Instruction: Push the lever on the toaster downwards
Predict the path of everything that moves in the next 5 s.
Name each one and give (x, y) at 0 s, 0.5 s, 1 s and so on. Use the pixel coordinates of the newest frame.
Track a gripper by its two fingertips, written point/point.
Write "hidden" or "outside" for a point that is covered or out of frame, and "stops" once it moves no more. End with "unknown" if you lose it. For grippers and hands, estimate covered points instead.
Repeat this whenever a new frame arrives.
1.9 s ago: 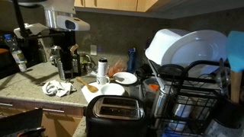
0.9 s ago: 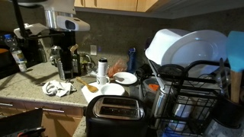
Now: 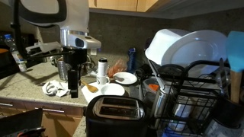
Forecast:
gripper: (76, 97)/(78, 86) (74, 98)/(78, 90) (72, 95)/(73, 94) (67, 106)/(67, 105) (71, 108)/(71, 108) (80, 112)/(80, 111) (85, 109)/(86, 109) (85, 107)/(85, 107) (86, 108)/(86, 108) (85, 111)/(85, 111) (85, 112)/(85, 111)

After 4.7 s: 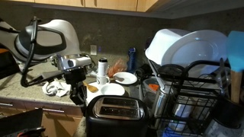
black toaster lever: (84, 113) (85, 115) (85, 116) (85, 116) (85, 116) (85, 117) (85, 119) hidden hidden (85, 116) (84, 112)
gripper: (85, 111)/(85, 111) (85, 112)/(85, 112) (83, 114)/(83, 113) (83, 112)/(83, 112) (84, 112)/(84, 112) (86, 113)/(86, 113) (87, 114)/(87, 114) (88, 115)/(88, 115) (88, 116)/(88, 116) (87, 112)/(87, 112) (86, 99)/(86, 99)

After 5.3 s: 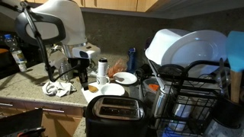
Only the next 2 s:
gripper: (87, 90)/(87, 89) (86, 84)/(86, 84) (87, 86)/(85, 82) stops

